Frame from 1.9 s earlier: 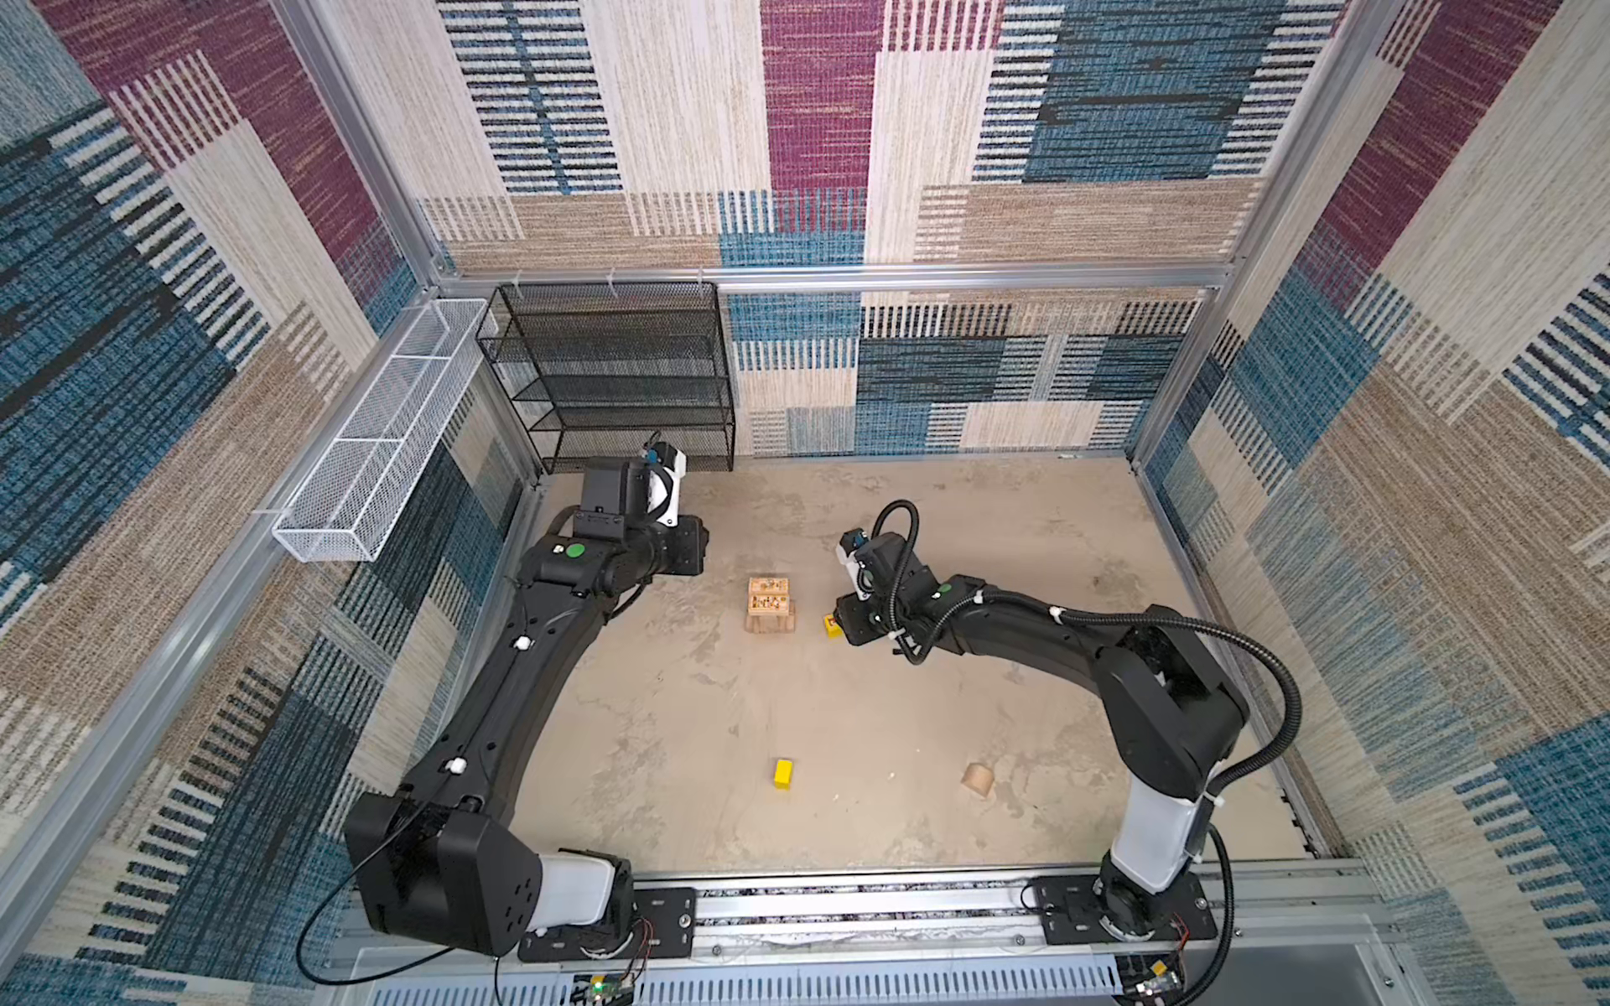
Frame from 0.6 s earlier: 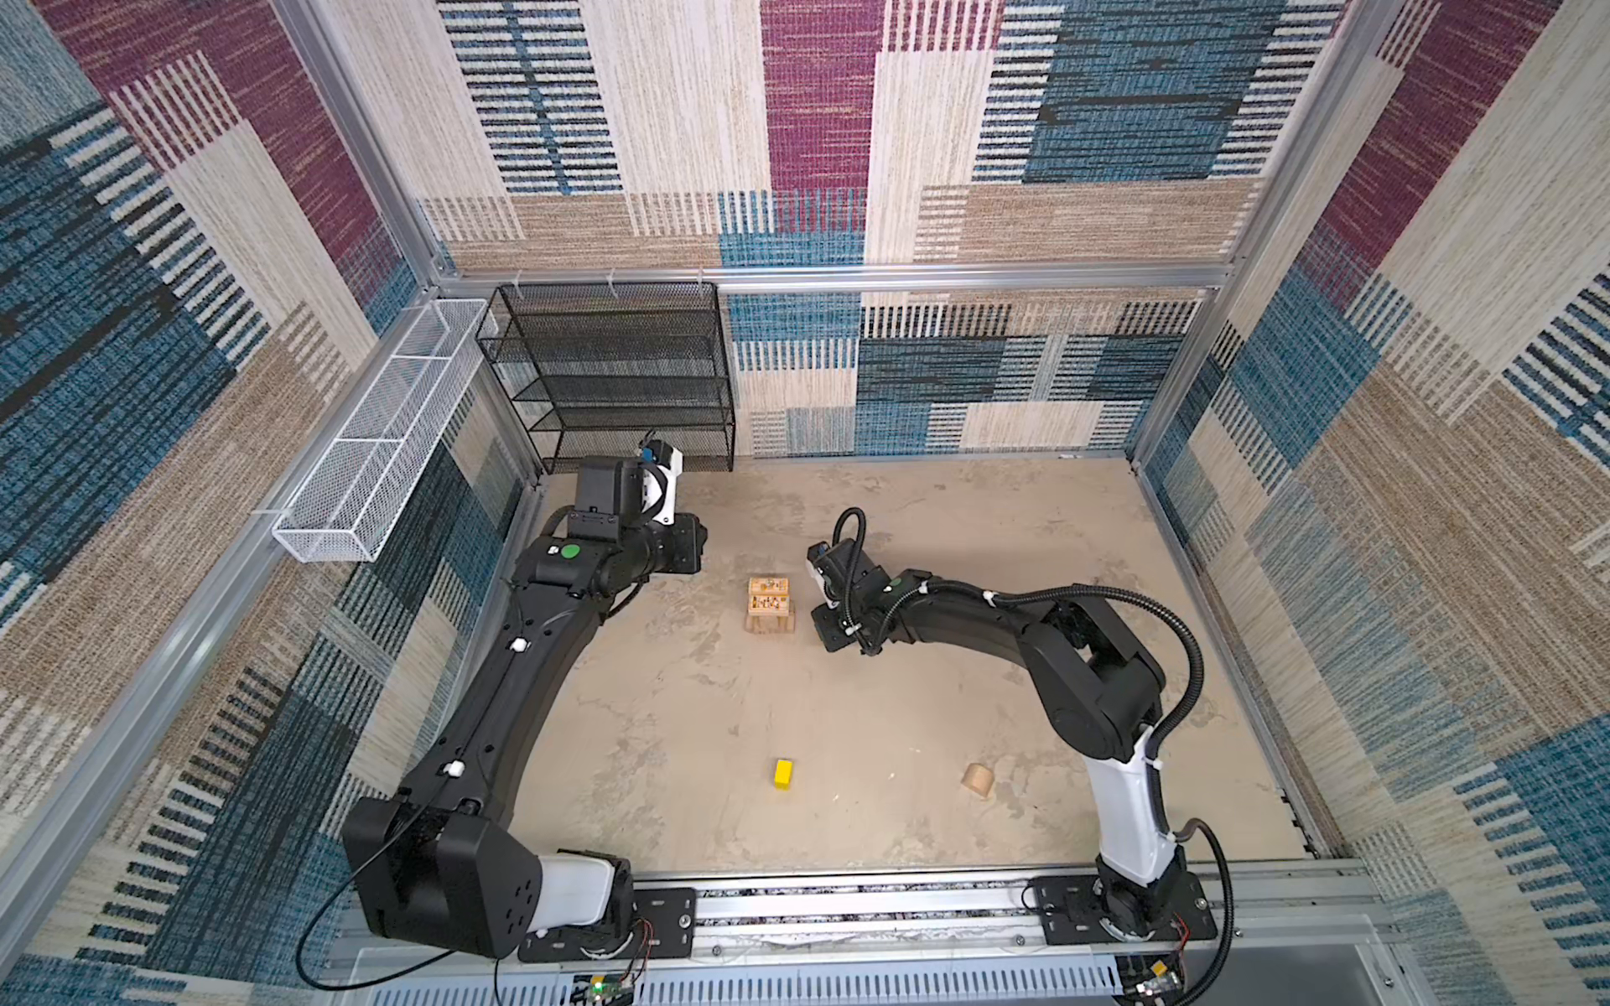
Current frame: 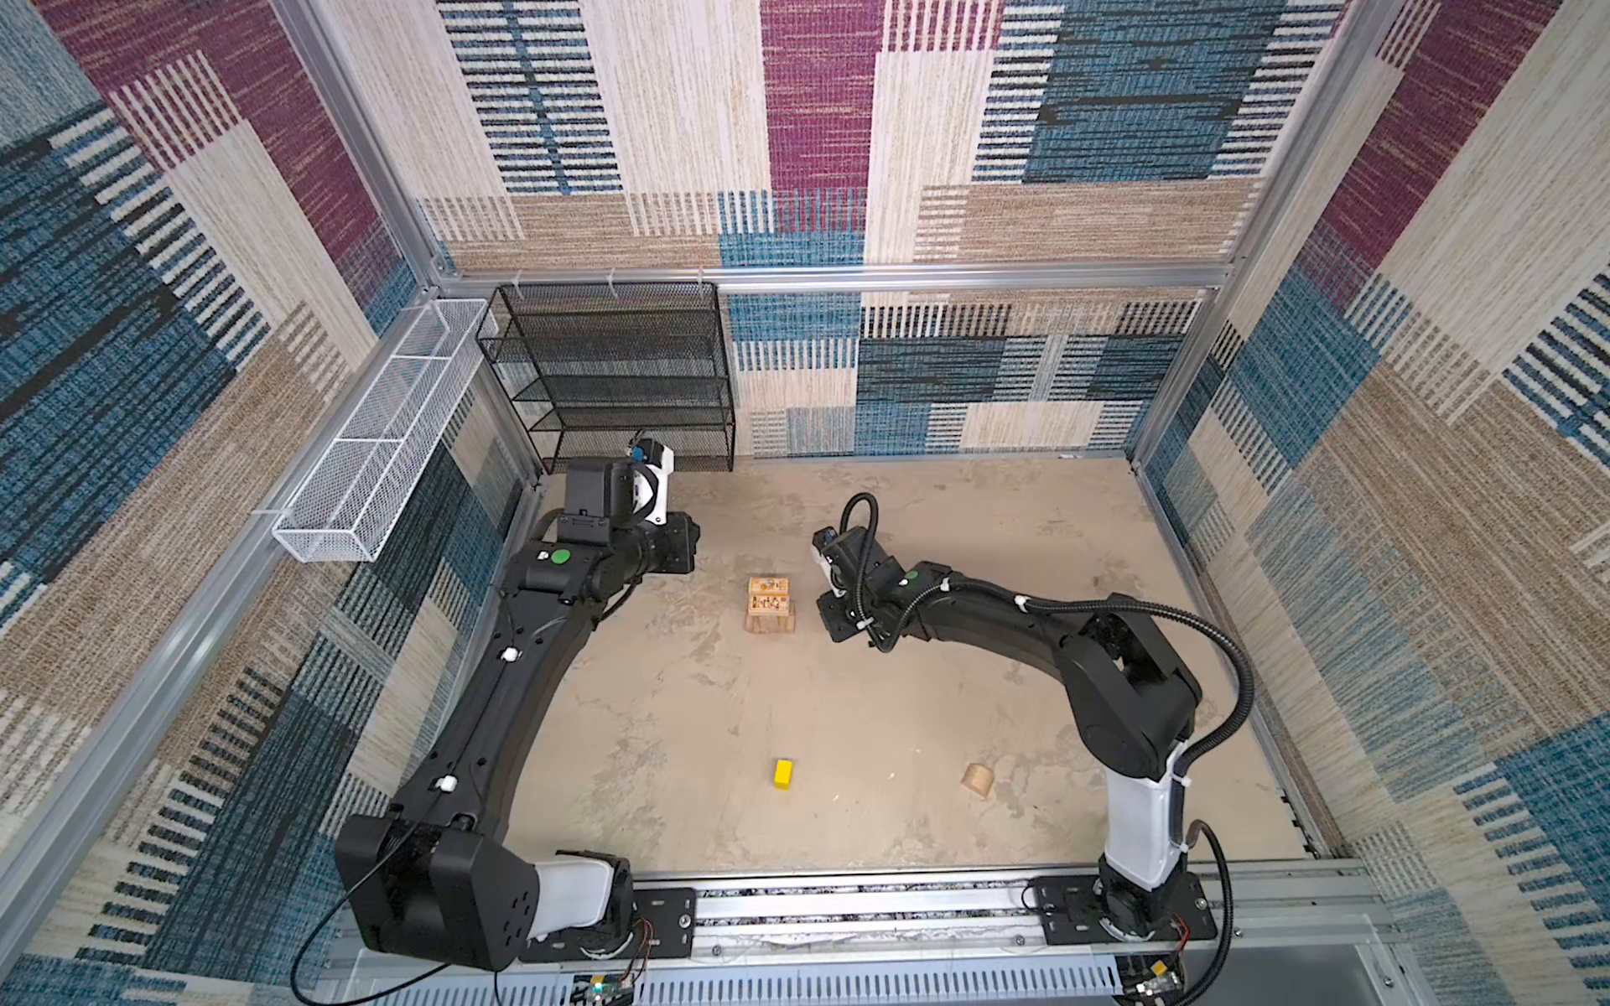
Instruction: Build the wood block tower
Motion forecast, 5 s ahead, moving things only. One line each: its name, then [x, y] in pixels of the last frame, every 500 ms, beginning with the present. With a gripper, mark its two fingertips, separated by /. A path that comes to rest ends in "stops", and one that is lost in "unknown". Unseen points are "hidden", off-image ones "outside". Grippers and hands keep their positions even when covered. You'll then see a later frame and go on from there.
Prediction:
robot's left gripper: [684, 532]/[698, 532] [681, 548]/[696, 549] [677, 576]/[689, 577] stops
robot's right gripper: [826, 612]/[841, 605] [788, 552]/[799, 537] [767, 568]/[773, 552] [760, 583]/[764, 567] stops

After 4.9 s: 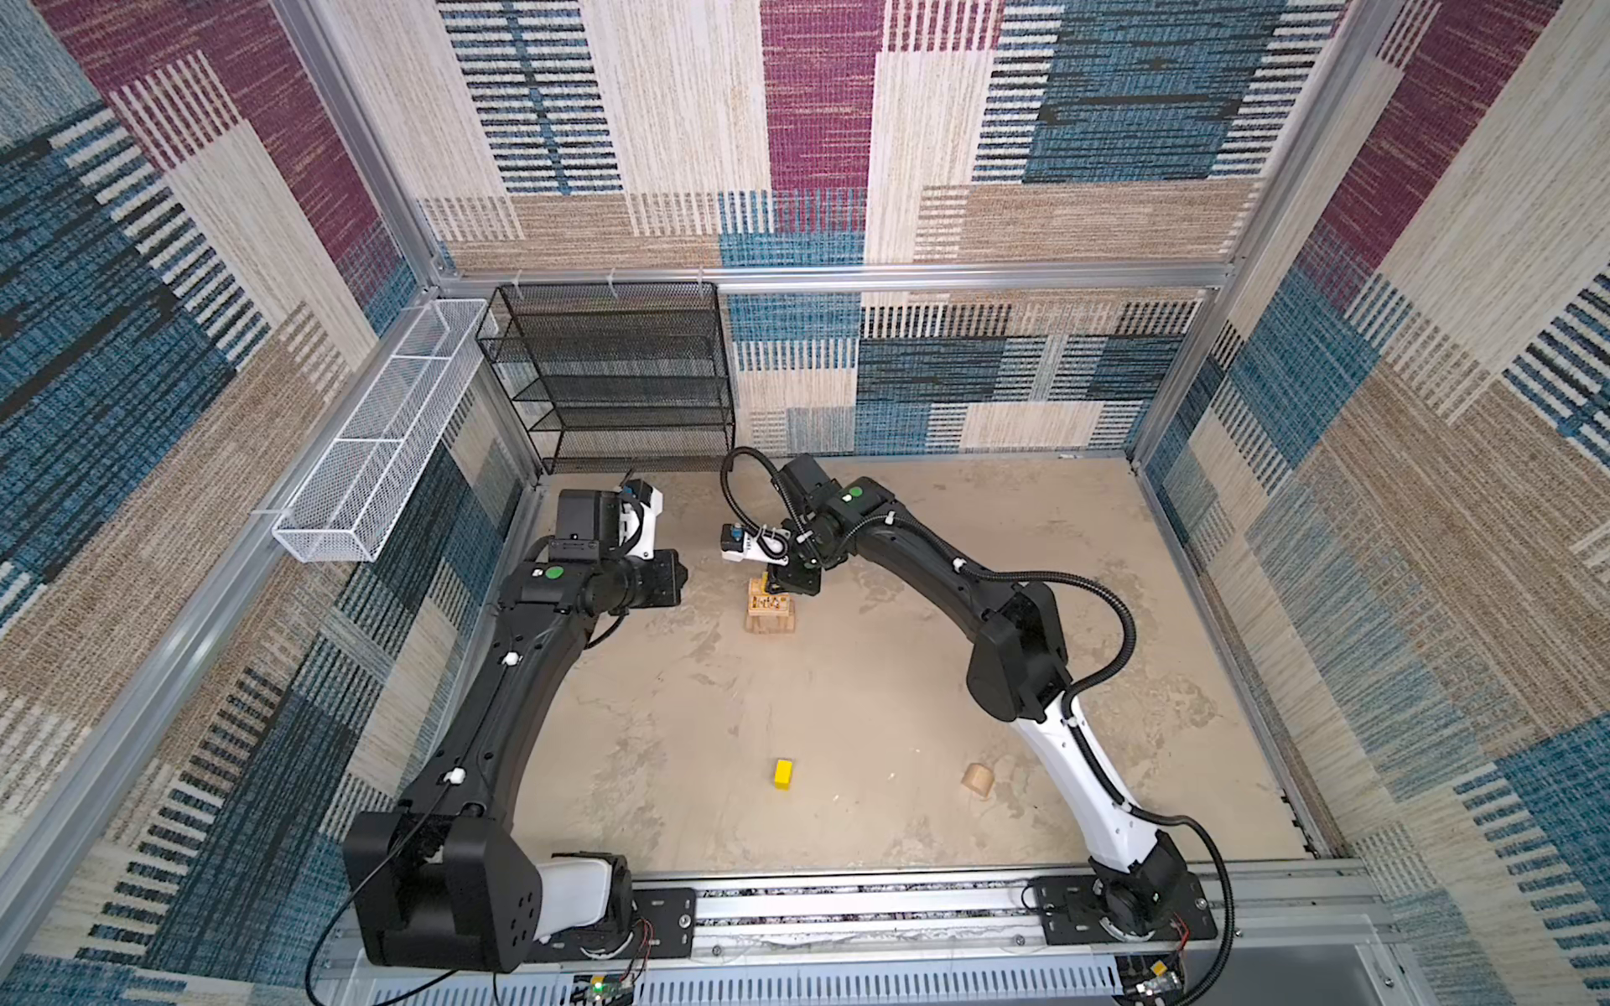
yellow letter block: [782, 772] [782, 772] [782, 772] [782, 772] [782, 772] [782, 772] [782, 772] [782, 772] [782, 772] hidden [849, 800]
robot's left gripper: [676, 575]/[686, 575] [675, 575]/[685, 575] [675, 575]/[685, 575] [670, 576]/[680, 575] [662, 575]/[672, 574] [679, 580]/[697, 578] [695, 648]/[714, 644] [690, 670]/[710, 666] stops
robot's right gripper: [768, 590]/[770, 572] [767, 590]/[768, 573] [767, 594]/[769, 569] [766, 589]/[768, 561] [768, 567]/[773, 535] [781, 724]/[784, 685] [791, 810]/[795, 769] [778, 796]/[786, 756] [774, 787]/[782, 758] [788, 784]/[796, 765] [842, 802]/[853, 786]

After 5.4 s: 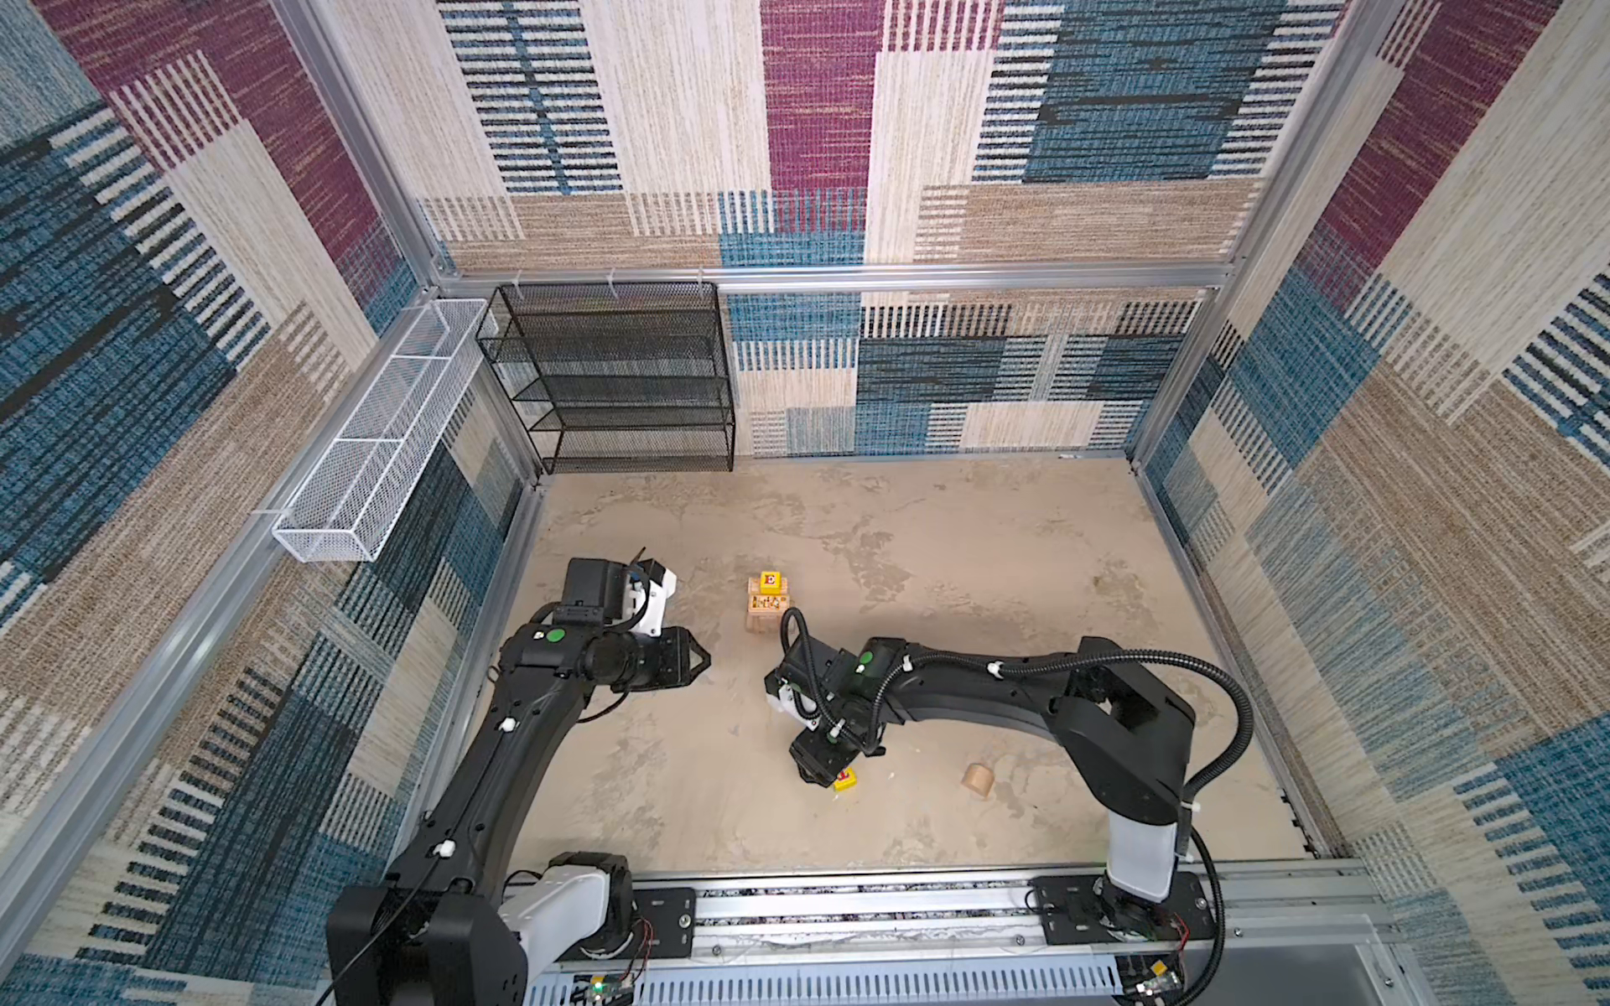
robot's left gripper: [689, 664]/[709, 661] [681, 657]/[702, 655] [698, 658]/[720, 659] [698, 663]/[719, 664] [696, 660]/[718, 661] [681, 637]/[710, 638] [677, 622]/[708, 623] stops
robot's right gripper: [805, 780]/[830, 752] [831, 763]/[857, 737] [840, 795]/[866, 772] [832, 790]/[860, 771] [834, 785]/[850, 774] [809, 719]/[827, 712] [759, 630]/[779, 628] [756, 613]/[776, 612] stops

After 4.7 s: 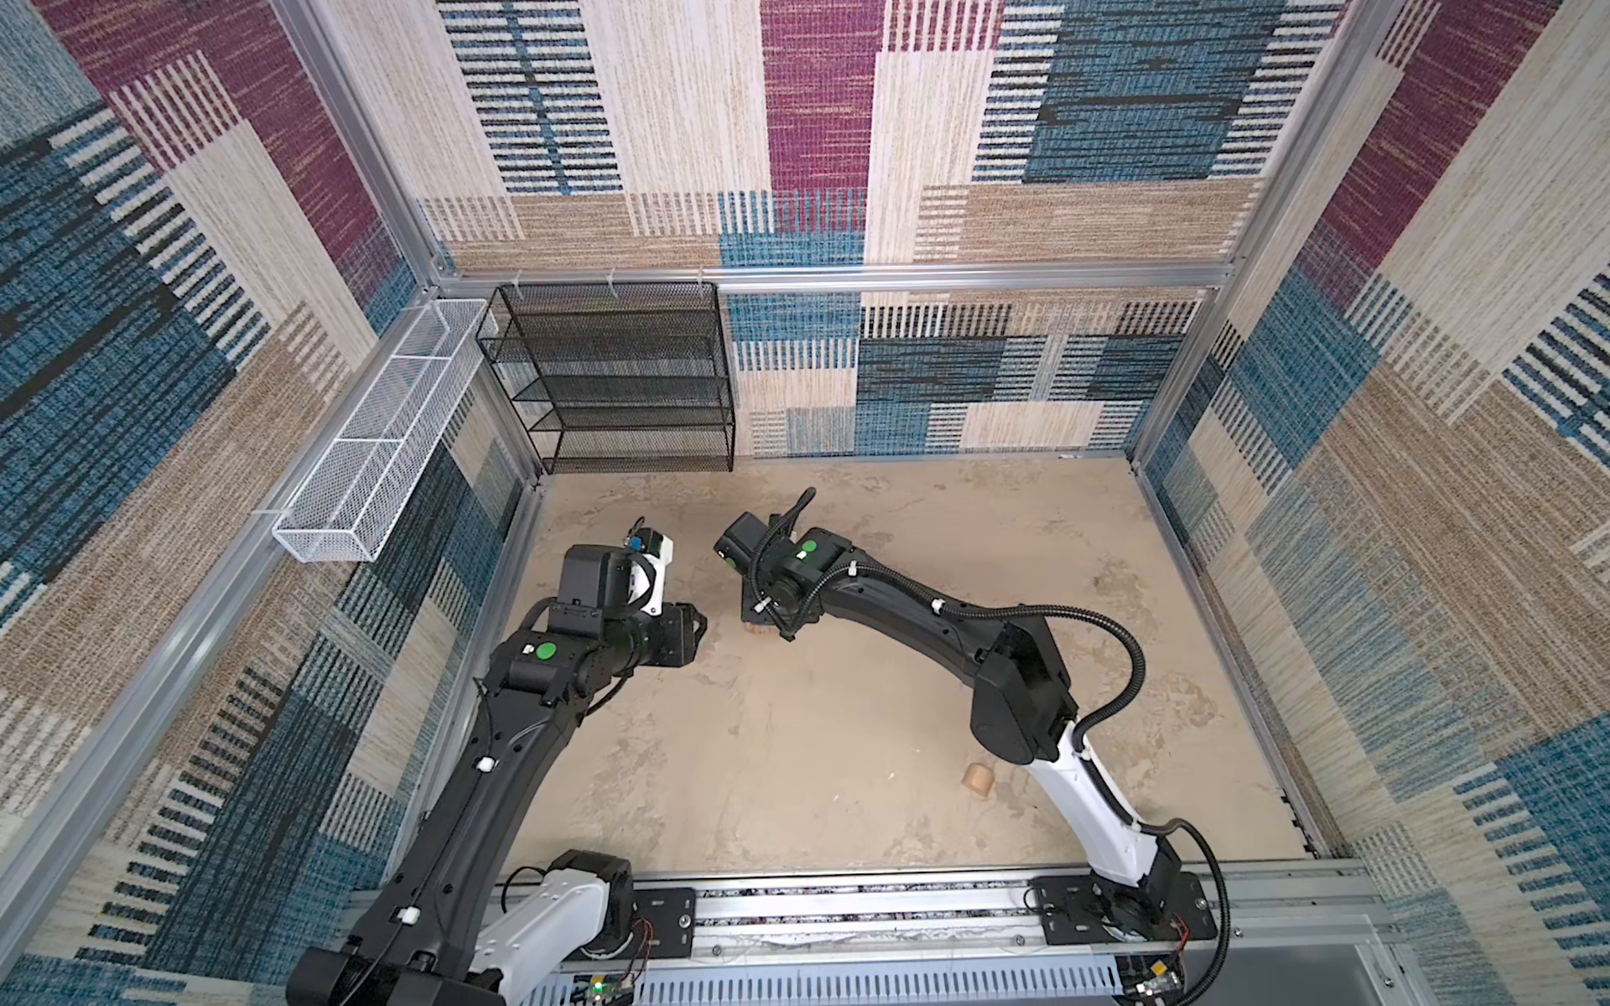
robot's left gripper: [673, 623]/[705, 624] [674, 623]/[705, 624] [674, 623]/[705, 624] [674, 623]/[705, 624] [674, 623]/[705, 624] [683, 628]/[694, 628] [746, 646]/[747, 646] [749, 629]/[750, 629] stops
robot's right gripper: [762, 607]/[781, 607] [760, 605]/[779, 605] [760, 603]/[779, 603] [761, 603]/[780, 602] [751, 601]/[787, 600] [757, 595]/[796, 592] [805, 650]/[807, 650] [783, 651]/[784, 651] stops

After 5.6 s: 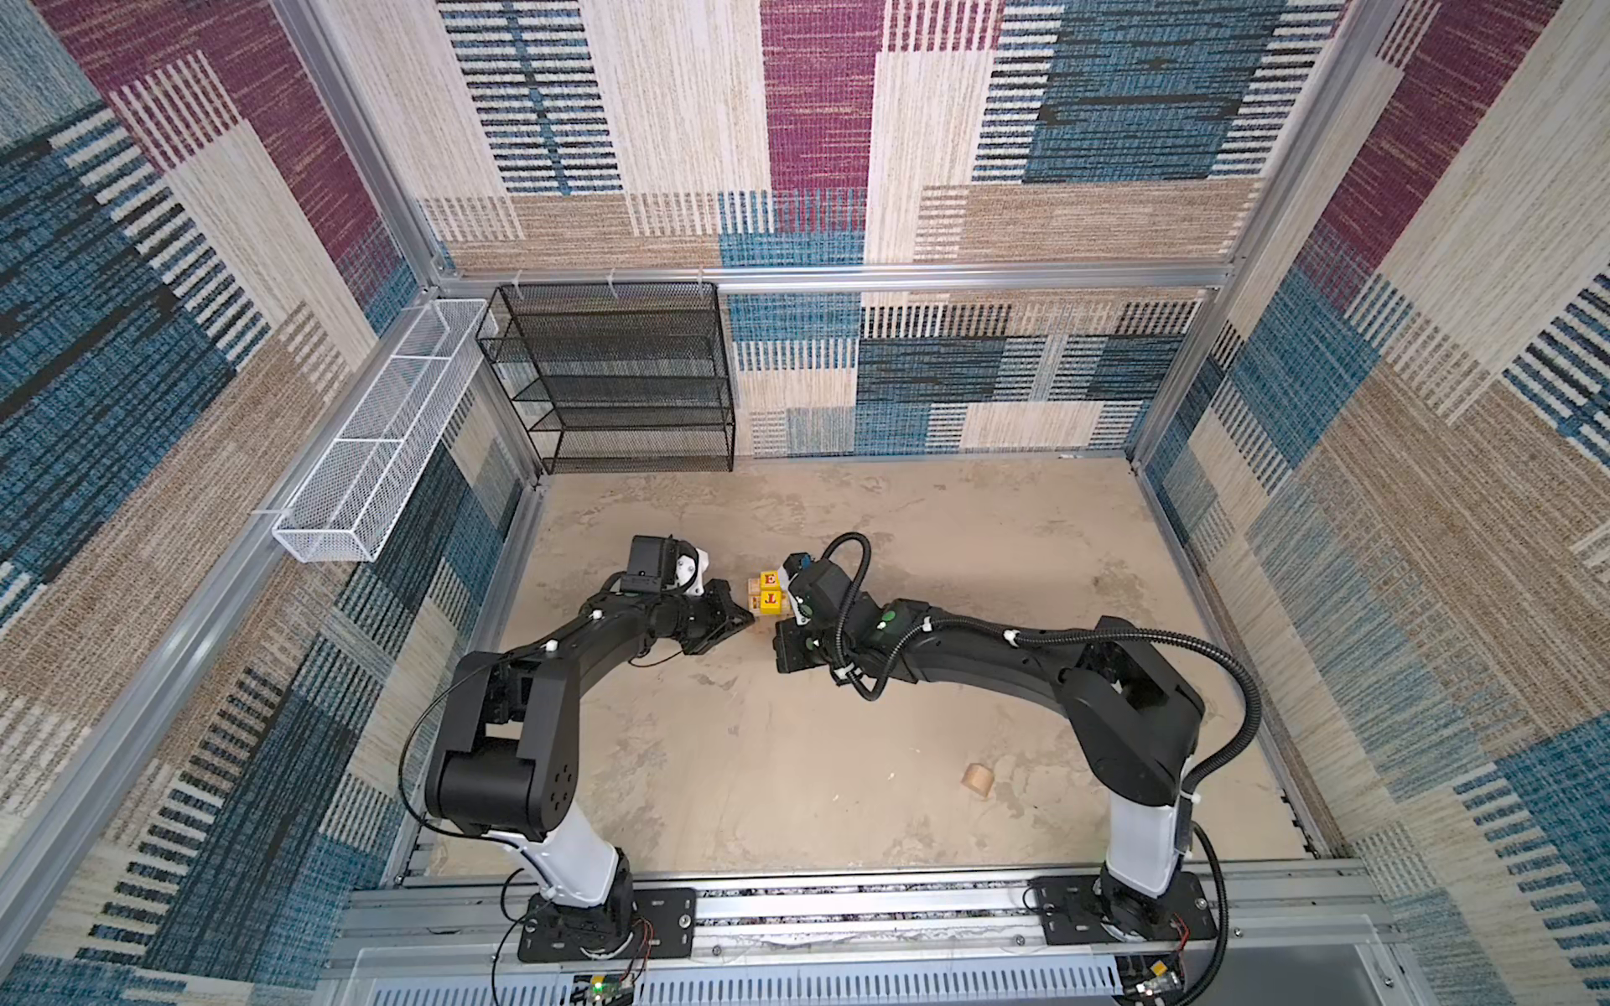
robot's left gripper: [751, 619]/[752, 619] [750, 618]/[751, 618] [742, 611]/[742, 611] [722, 608]/[723, 608] stops

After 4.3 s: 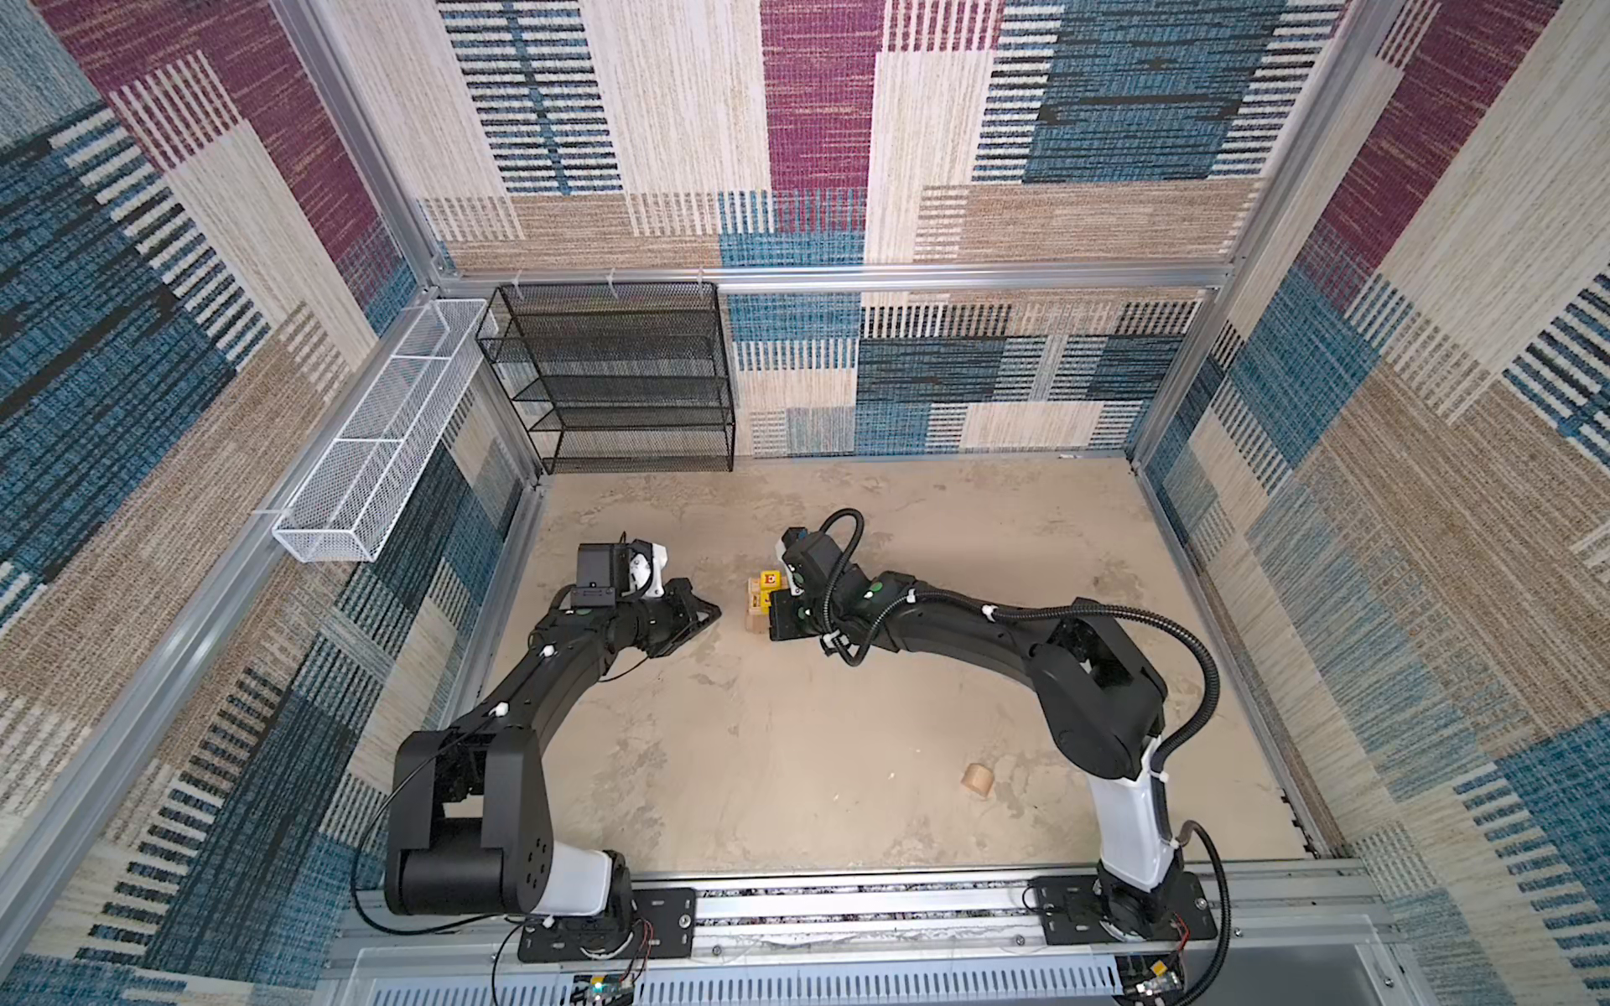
robot's left gripper: [718, 612]/[718, 612] [718, 610]/[718, 610] [718, 610]/[718, 610] [718, 610]/[718, 609] [717, 610]/[718, 609] [704, 605]/[713, 598] [676, 586]/[697, 578] [747, 586]/[777, 601] [830, 679]/[842, 725] [822, 678]/[834, 725] [806, 654]/[819, 690]
robot's right gripper: [771, 615]/[772, 615] [768, 615]/[769, 615] [766, 617]/[767, 617] [765, 616]/[766, 616] [764, 614]/[765, 614] [769, 627]/[771, 627] [784, 629]/[789, 629] [868, 662]/[897, 652] [947, 752]/[991, 753] [949, 753]/[994, 756] [950, 767]/[993, 768]

